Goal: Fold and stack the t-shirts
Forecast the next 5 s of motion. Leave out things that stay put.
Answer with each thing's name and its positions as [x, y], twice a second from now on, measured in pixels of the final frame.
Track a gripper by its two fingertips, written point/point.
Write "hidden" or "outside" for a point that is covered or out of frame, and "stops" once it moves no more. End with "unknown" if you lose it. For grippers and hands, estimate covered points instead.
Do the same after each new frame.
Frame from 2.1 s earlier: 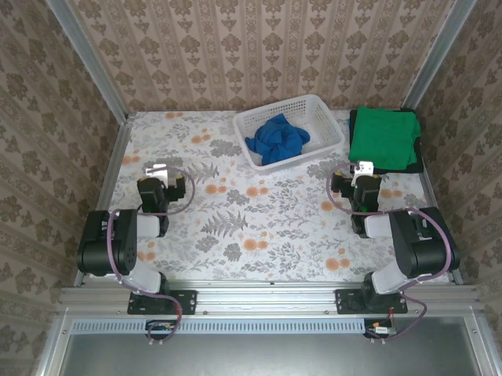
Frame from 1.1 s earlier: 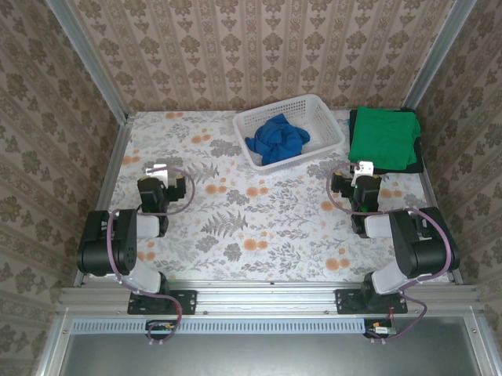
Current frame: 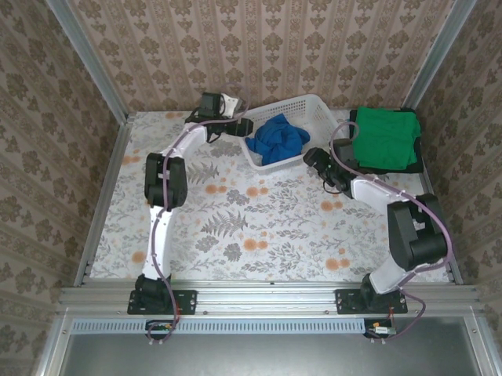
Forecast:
white plastic basket: [288, 132] [275, 139] [260, 150] [246, 161] [228, 161] [225, 160] [213, 155] [212, 155] [209, 155] [183, 147] [166, 141]
blue printed t-shirt: [278, 140] [267, 150] [256, 163] [244, 176] [230, 177] [225, 172] [216, 167] [214, 167] [212, 167] [186, 160] [171, 153]
robot's left gripper: [235, 123]/[251, 127] [227, 140]/[235, 140] [218, 172]/[227, 170] [188, 186]/[207, 181] [232, 174]/[252, 181] [261, 180]/[272, 184] [249, 174]/[261, 178] [239, 173]/[254, 177] [237, 183]/[242, 184] [207, 174]/[210, 175] [191, 166]/[194, 168]
robot's right gripper: [309, 157]/[323, 170] [301, 149]/[309, 158] [295, 154]/[305, 161] [273, 156]/[283, 160] [275, 153]/[293, 160] [350, 166]/[367, 181] [345, 167]/[361, 181] [342, 170]/[358, 184] stops

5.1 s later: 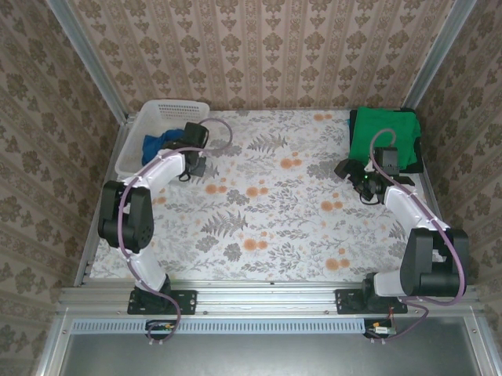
white plastic basket: [163, 139] [156, 135] [149, 129] [142, 126] [140, 127] [140, 127] [142, 128] stops
blue printed t-shirt: [169, 151] [161, 146] [154, 140] [147, 137] [146, 137] [147, 139] [146, 136] [154, 115] [252, 147] [266, 174] [259, 186]
robot's left gripper: [188, 165]/[191, 166] [179, 160]/[183, 162] [172, 158]/[175, 159] [169, 146]/[172, 147] [154, 138]/[178, 143] [130, 126]/[154, 119] [149, 130]/[152, 128] [136, 70]/[138, 69] [230, 93]/[232, 94] [234, 144]/[248, 146] [227, 149]/[249, 153]
robot's right gripper: [339, 170]/[355, 185] [338, 170]/[355, 185] [337, 171]/[355, 186] [337, 172]/[355, 187] [339, 172]/[357, 187] [327, 173]/[347, 186] [325, 174]/[346, 186] [327, 168]/[346, 178] [326, 162]/[345, 172] [322, 177]/[341, 187] [303, 194]/[323, 201]

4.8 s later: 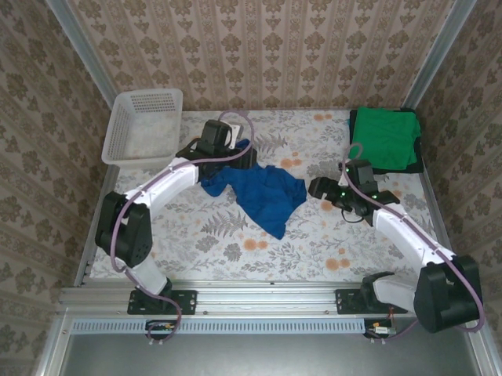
blue printed t-shirt: [259, 186] [259, 186] [258, 186] [273, 140] [277, 134] [267, 171] [267, 171] [267, 173] [261, 180] [261, 181] [260, 186]
robot's left gripper: [231, 152]/[253, 156] [218, 163]/[240, 168] [221, 169]/[231, 170] [228, 115]/[228, 115] [217, 143]/[231, 148] [196, 196]/[214, 195] [203, 203]/[211, 202] [247, 225]/[247, 225] [256, 195]/[271, 199] [227, 190]/[239, 190] [267, 223]/[275, 225]
robot's right gripper: [312, 188]/[331, 196] [290, 201]/[309, 205] [292, 201]/[294, 201] [320, 136]/[321, 136] [337, 149]/[337, 149] [335, 197]/[342, 198] [331, 193]/[347, 199] [318, 184]/[324, 186] [292, 148]/[303, 151] [300, 196]/[311, 199] [278, 167]/[287, 170]

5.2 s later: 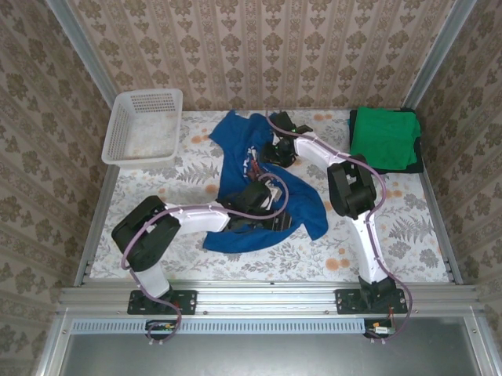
blue printed t-shirt: [259, 189] [257, 189] [257, 187] [259, 176] [262, 165] [265, 173] [264, 174] stops
robot's left gripper: [273, 219]/[287, 222] [234, 168]/[258, 170] [219, 154]/[234, 153] [247, 198]/[260, 200] [265, 186]/[281, 188] [208, 147]/[222, 145] [212, 156]/[222, 154] [238, 209]/[249, 208] [212, 196]/[230, 192] [181, 183]/[196, 176] [195, 174]/[201, 172]
robot's right gripper: [263, 160]/[273, 163] [299, 169]/[313, 173] [297, 212]/[309, 214] [282, 159]/[288, 160] [289, 147]/[303, 150] [274, 221]/[288, 222] [284, 213]/[296, 215] [298, 186]/[310, 188] [309, 193]/[325, 197] [306, 210]/[323, 213] [318, 212]/[323, 213]

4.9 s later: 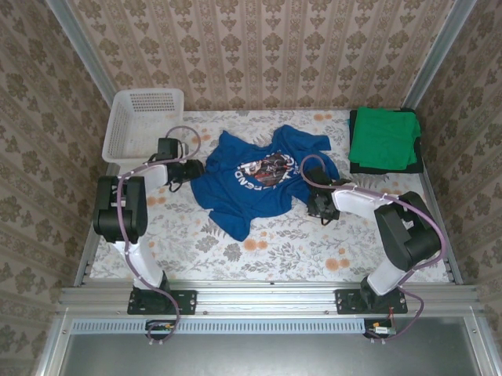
blue printed t-shirt: [263, 177] [261, 177] [261, 184] [261, 193] [261, 200] [261, 199] [260, 198] [255, 153] [245, 103] [251, 114] [267, 170]
robot's left gripper: [192, 174]/[201, 170] [196, 181]/[196, 180] [177, 175]/[177, 174] [176, 170]/[184, 168] [190, 224]/[202, 222] [201, 247]/[208, 245] [201, 222]/[202, 221] [179, 74]/[179, 74] [150, 31]/[151, 31] [192, 146]/[193, 146] [190, 212]/[190, 212]
robot's right gripper: [315, 211]/[323, 213] [330, 197]/[331, 197] [355, 190]/[356, 191] [352, 165]/[353, 165] [349, 180]/[350, 180] [348, 182]/[349, 182] [348, 182]/[349, 183] [337, 96]/[338, 96] [352, 29]/[352, 30] [338, 144]/[338, 144] [350, 198]/[351, 199]

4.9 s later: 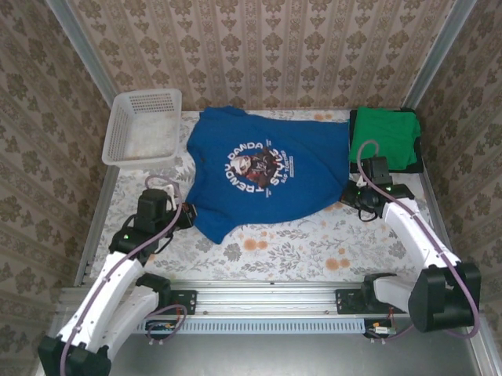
blue printed t-shirt: [266, 168] [269, 177] [269, 177] [269, 177] [265, 182] [254, 190] stops
robot's left gripper: [193, 209]/[193, 209] [189, 227]/[190, 227] [183, 224]/[197, 220] [197, 191]/[208, 188] [201, 210]/[209, 207] [187, 220]/[198, 215] [185, 238]/[197, 234] [208, 242]/[221, 245] [228, 262]/[239, 268] [225, 268]/[231, 271] [230, 254]/[230, 254]
robot's right gripper: [346, 197]/[346, 197] [354, 203]/[363, 207] [285, 207]/[299, 205] [280, 215]/[293, 214] [279, 220]/[292, 219] [274, 224]/[289, 222] [335, 227]/[354, 234] [346, 230]/[358, 238] [341, 227]/[353, 236] [338, 225]/[349, 232] [344, 225]/[344, 225]

